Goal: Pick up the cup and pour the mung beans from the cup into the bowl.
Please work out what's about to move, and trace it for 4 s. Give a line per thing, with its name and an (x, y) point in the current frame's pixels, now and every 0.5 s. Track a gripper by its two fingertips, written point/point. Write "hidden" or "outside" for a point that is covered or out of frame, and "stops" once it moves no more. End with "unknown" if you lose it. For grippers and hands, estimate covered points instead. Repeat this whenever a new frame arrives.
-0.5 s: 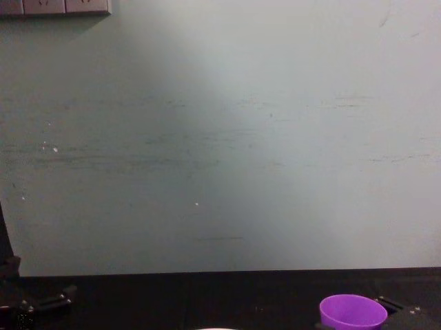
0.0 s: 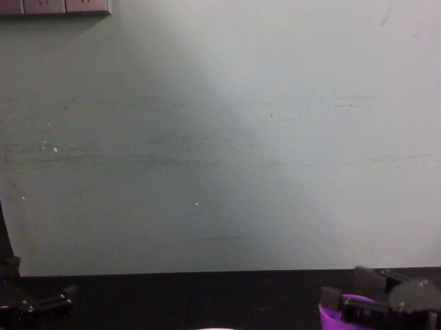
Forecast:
robot's right gripper: (323, 295)/(354, 273) (355, 231)/(395, 226) (399, 211)/outside (416, 241)/outside stops

